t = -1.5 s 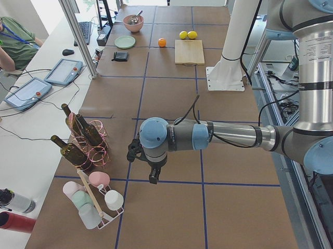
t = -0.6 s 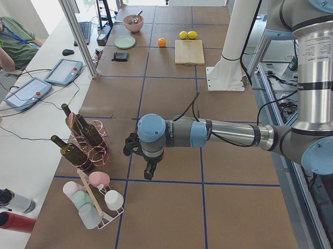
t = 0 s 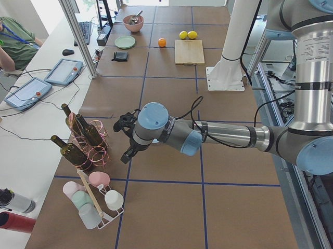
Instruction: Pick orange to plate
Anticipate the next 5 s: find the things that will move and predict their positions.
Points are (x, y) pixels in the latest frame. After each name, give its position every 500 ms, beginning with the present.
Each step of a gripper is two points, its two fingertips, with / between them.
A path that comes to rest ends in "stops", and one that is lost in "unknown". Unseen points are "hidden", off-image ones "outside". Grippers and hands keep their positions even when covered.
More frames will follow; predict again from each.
light blue plate: (154, 130) (154, 130) (154, 130) (154, 130) (154, 130) (154, 130) (152, 122) (147, 107) (143, 92) (152, 81) (155, 77)
robot's left gripper: (127, 160)/(141, 145) (125, 148)/(139, 135) (137, 146)/(145, 132) (146, 147)/(150, 133) (153, 146)/(153, 134) (154, 145)/(154, 136) (154, 140)/(154, 140) (152, 125)/(152, 125) (145, 102)/(145, 101) (154, 87)/(154, 86) (157, 84)/(157, 84)

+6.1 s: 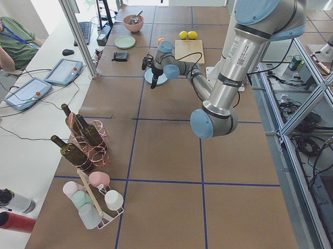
orange: (162, 43) (162, 43) (162, 43) (162, 43) (162, 43) (162, 43) (162, 43) (162, 43) (162, 43) (158, 53) (154, 62)
robot's left gripper: (152, 89)/(154, 79) (134, 110)/(140, 100) (135, 160)/(143, 144) (151, 184)/(157, 165) (152, 184)/(157, 165) (152, 183)/(157, 164) stops
robot's right gripper: (162, 4)/outside (162, 3)/outside (162, 5)/(158, 2) (161, 8)/(158, 5) (161, 26)/(159, 21) (163, 39)/(161, 34) (163, 43)/(161, 38) (162, 46)/(160, 40) (162, 47)/(160, 41) (160, 50)/(158, 45) (154, 64)/(154, 59)

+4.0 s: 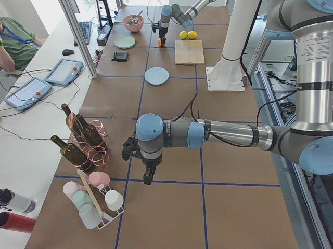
orange: (162, 43) (158, 52) (154, 62) (153, 69) (155, 72) (157, 75) stops
robot's right gripper: (162, 47)/(160, 41) (160, 49)/(158, 45) (154, 64)/(154, 58) (152, 77)/(153, 71) (155, 80)/(155, 73) (152, 76)/(152, 67) (145, 50)/(143, 43) (144, 22)/(141, 16) (152, 8)/(149, 3) (164, 3)/outside (168, 3)/outside

